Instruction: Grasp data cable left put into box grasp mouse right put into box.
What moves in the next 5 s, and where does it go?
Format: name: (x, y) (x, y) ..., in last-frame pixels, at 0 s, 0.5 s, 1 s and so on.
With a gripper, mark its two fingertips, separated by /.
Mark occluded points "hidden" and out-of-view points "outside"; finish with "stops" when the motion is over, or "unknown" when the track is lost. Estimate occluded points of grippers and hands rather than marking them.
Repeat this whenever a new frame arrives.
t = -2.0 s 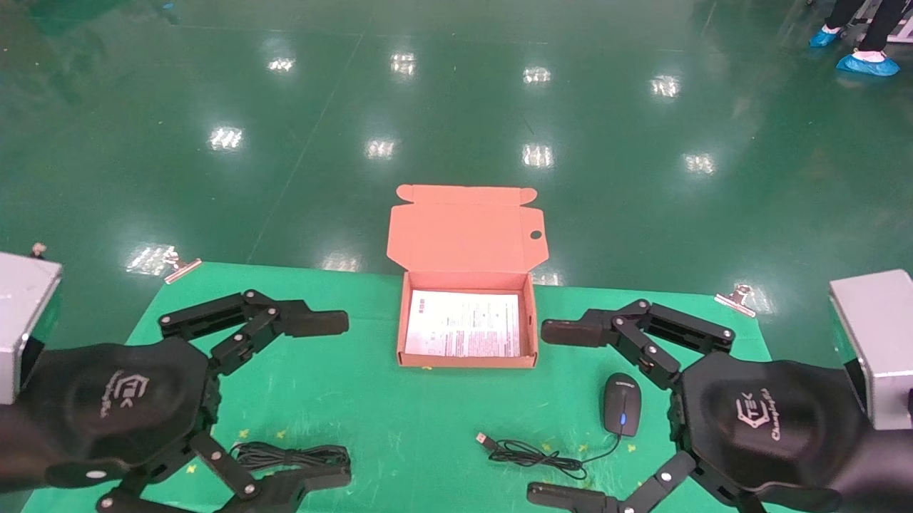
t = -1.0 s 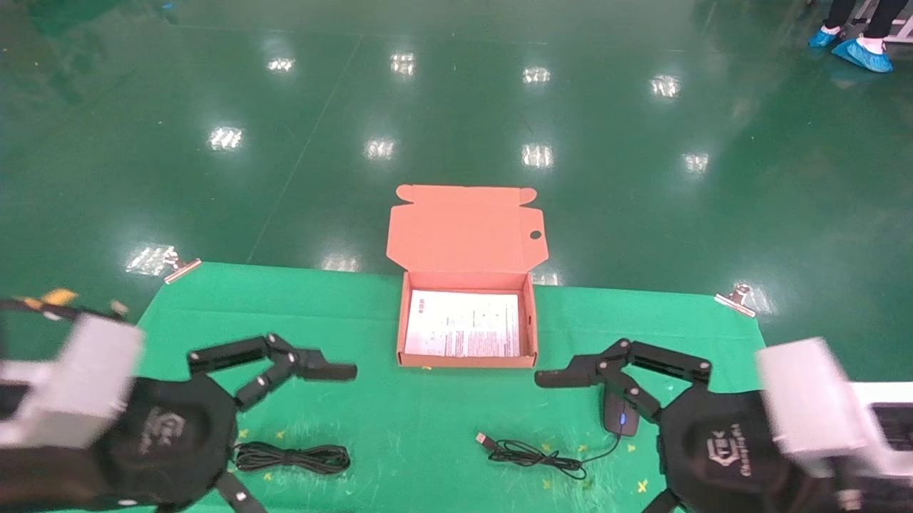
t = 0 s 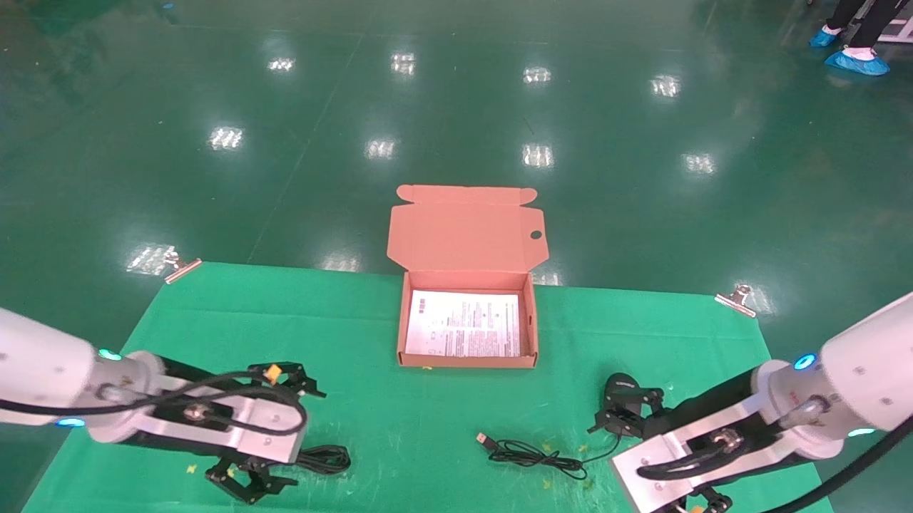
black coiled data cable: (290, 457) (290, 457) (290, 457) (290, 457) (290, 457) (291, 456) (294, 450) (295, 446) (294, 432) (287, 362) (307, 280)
black wired mouse: (612, 415) (612, 415) (612, 415) (612, 415) (612, 415) (612, 415) (612, 415) (612, 415) (610, 409) (601, 382) (570, 280)
robot's left gripper: (290, 490)/(316, 421) (278, 488)/(300, 426) (281, 487)/(292, 428) (280, 482)/(287, 426) (277, 481)/(282, 428) (280, 476)/(285, 434) (284, 466)/(286, 446) (285, 460)/(286, 452) (282, 448)/(283, 441) (276, 379)/(276, 372) (288, 309)/(288, 302)
robot's right gripper: outside/(592, 448) (626, 510)/(595, 445) (605, 506)/(584, 444) (586, 499)/(570, 440) (582, 495)/(568, 439) (577, 488)/(566, 446) (571, 476)/(566, 458) (569, 469)/(568, 465) (571, 449)/(571, 446) (593, 366)/(593, 363) (620, 250)/(620, 247)

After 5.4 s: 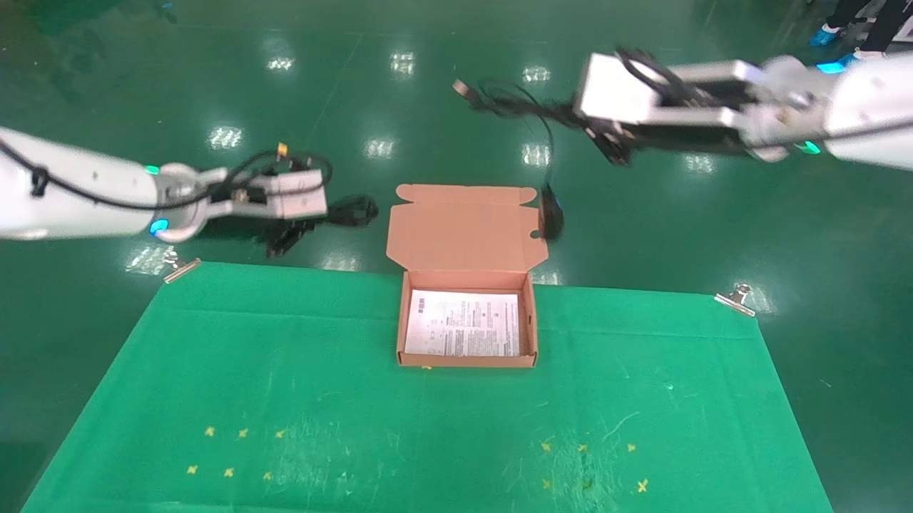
black coiled data cable: (322, 215) (300, 200) (278, 185) (246, 192) (241, 209) (260, 222) (279, 235) (327, 253) (395, 273) (462, 294) (460, 318)
black wired mouse: (545, 198) (515, 204) (484, 210) (449, 257) (441, 294) (452, 306) (463, 319) stops
robot's left gripper: (308, 231)/(307, 224) (307, 168)/(305, 161) (277, 179)/(276, 172) (222, 209)/(221, 202) (212, 215)/(210, 208) (211, 216)/(209, 209) (241, 232)/(240, 225) (363, 270)/(363, 264) (443, 295)/(443, 289) (448, 301)/(448, 292) (435, 247)/(432, 225)
robot's right gripper: (565, 127)/(566, 123) (504, 80)/(504, 76) (491, 121)/(492, 118) (464, 192)/(464, 190) (479, 257)/(480, 255) (482, 278)/(482, 276) (484, 281)/(485, 276) (548, 238)/(554, 217) (613, 248)/(629, 201) (620, 259)/(641, 200) (637, 224)/(660, 160)

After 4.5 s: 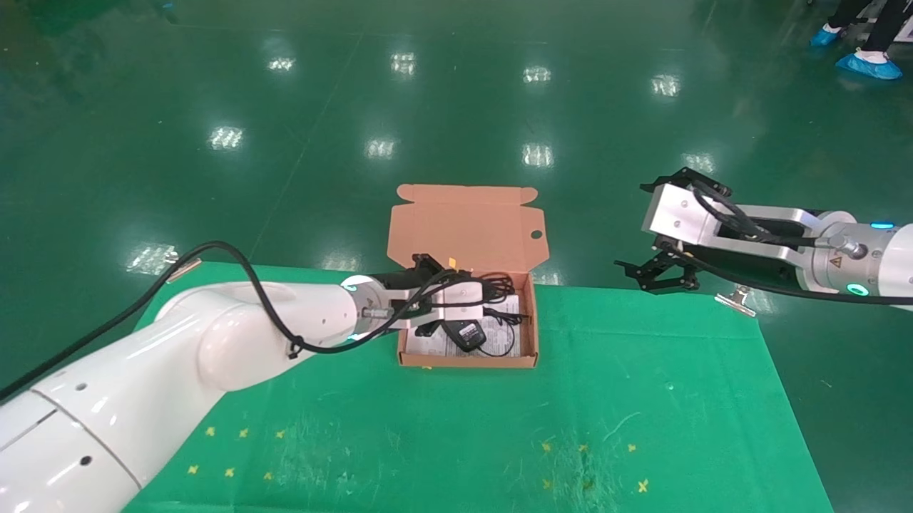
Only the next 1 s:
black coiled data cable: (462, 294) (460, 318) (457, 343)
robot's left gripper: (448, 301)/(448, 292) (435, 247)/(432, 225) (421, 244)/(408, 202)
robot's right gripper: (620, 259)/(641, 200) (637, 224)/(660, 160) (627, 250)/(648, 186)

